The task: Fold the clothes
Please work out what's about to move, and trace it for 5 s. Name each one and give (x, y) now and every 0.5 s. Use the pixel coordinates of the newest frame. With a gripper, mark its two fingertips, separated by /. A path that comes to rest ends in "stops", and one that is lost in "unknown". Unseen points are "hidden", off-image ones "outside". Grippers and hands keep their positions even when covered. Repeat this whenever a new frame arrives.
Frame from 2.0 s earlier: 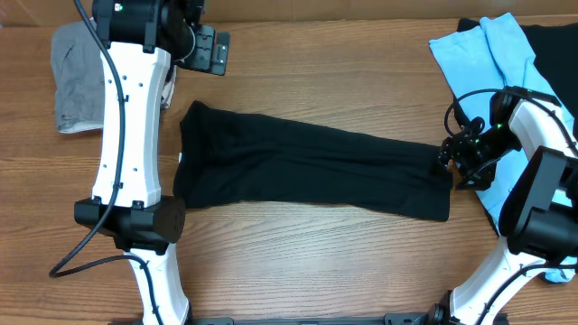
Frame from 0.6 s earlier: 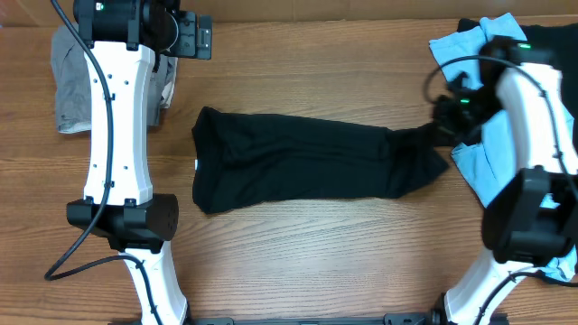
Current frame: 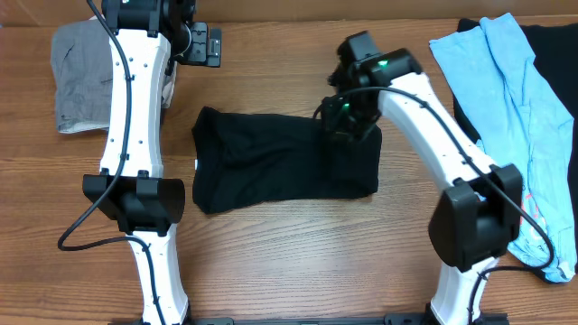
black garment: (284, 159) (284, 159) (284, 159) (284, 159) (284, 159) (297, 156) (303, 157) (293, 153) (291, 149) (308, 151) (330, 156)
robot's left gripper: (165, 53)/(213, 55) (170, 73)/(217, 73) (198, 109)/(237, 112) (205, 136)/(243, 143) (181, 160)/(221, 165) (210, 162)/(235, 161) (235, 155)/(235, 155) (226, 133)/(226, 133) (239, 113)/(239, 113) (304, 108)/(304, 108) (346, 130)/(346, 130)
robot's right gripper: (321, 135)/(331, 137) (306, 145)/(324, 147) (388, 106)/(415, 115) (397, 104)/(428, 114) (398, 104)/(431, 115) (400, 104)/(433, 114) (408, 109)/(419, 112) (368, 154)/(368, 154) (361, 170)/(361, 170) (401, 99)/(401, 99) (470, 74)/(471, 74)

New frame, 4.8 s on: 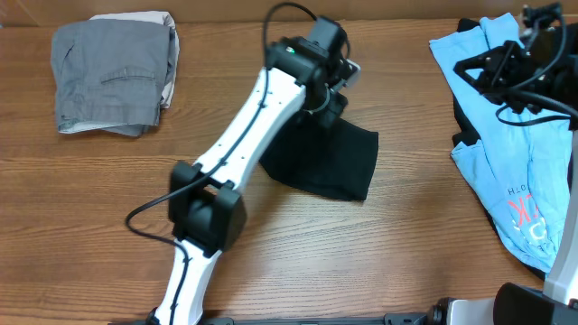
black garment: (322, 153) (343, 160) (342, 158) (341, 157) (341, 157) (342, 157) (342, 156) (345, 165) (345, 172) (351, 172) (360, 172)
robot's left gripper: (330, 116)/(330, 116) (364, 139)/(364, 139) (351, 110)/(387, 134) outside outside/(237, 2) (186, 8)/(238, 10) (187, 10)/(238, 11) (187, 7)/(238, 8) (187, 3)/(238, 6) stops
robot's right gripper: (456, 69)/(456, 70) (480, 74)/(480, 74) (480, 72)/(485, 77) (398, 79)/(419, 83) (326, 120)/(350, 115) (329, 125)/(339, 123) (341, 155)/(341, 155) (357, 205)/(357, 205) (346, 184)/(362, 188) (343, 146)/(368, 148) (358, 135)/(359, 135)

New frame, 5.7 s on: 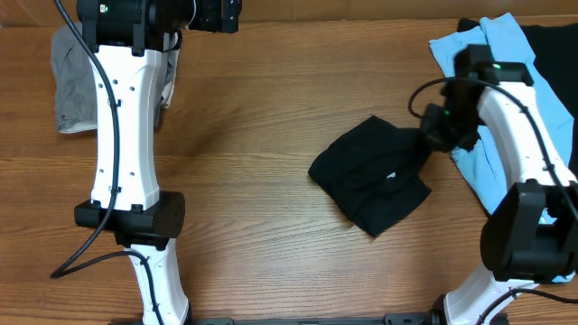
black garment: (373, 172) (373, 176) (373, 175) (373, 175) (373, 175) (378, 192) (353, 151) (311, 132) (269, 114) stops
robot's left gripper: (187, 1)/(238, 4) (203, 19)/(251, 29) (327, 93)/(354, 128) (393, 159)/(406, 203) (386, 171)/(400, 210) (396, 194)/(407, 234) (363, 144)/(379, 182) (279, 111)/(307, 138) (293, 96)/(324, 124) (285, 127)/(315, 151) (290, 144)/(291, 145)
robot's right gripper: (426, 149)/(426, 149) (402, 194)/(418, 202) (463, 152)/(485, 174) (465, 148)/(491, 174) stops

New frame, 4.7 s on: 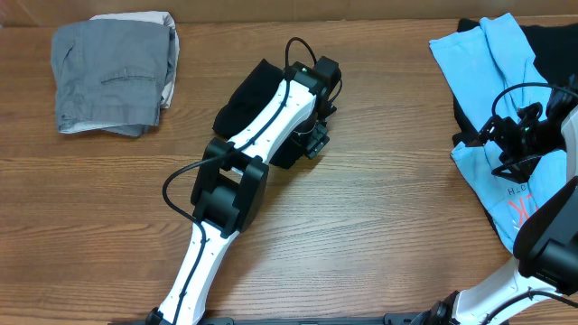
black garment: (269, 114) (265, 108) hidden hidden hidden hidden (115, 49) stops
robot's left gripper: (286, 135)/(309, 153) (285, 137)/(286, 138) (219, 33)/(219, 33) (86, 5)/(87, 5) (79, 29)/(80, 29) (122, 39)/(160, 43) (155, 4)/(199, 8) outside stops
robot's right gripper: (467, 146)/(493, 172) (467, 145)/(494, 171) (467, 147)/(493, 173) (465, 152)/(491, 178) (463, 151)/(492, 180) (463, 151)/(492, 181) (484, 120)/(520, 148) (522, 49)/outside (543, 94)/outside (517, 48)/outside (426, 150)/(479, 139)

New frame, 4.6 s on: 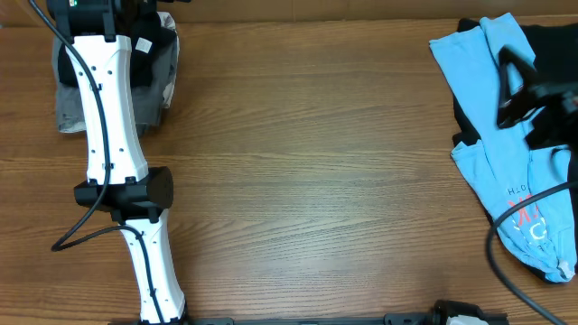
robot's left gripper: outside outside outside outside outside outside (134, 42)/(196, 52) (144, 121)/(199, 131) (159, 176)/(210, 185) (165, 188)/(213, 196) (165, 188)/(213, 196)
robot's right gripper: (497, 55)/(573, 43) (417, 165)/(467, 154) (405, 186)/(448, 181) (411, 185)/(456, 181) stops

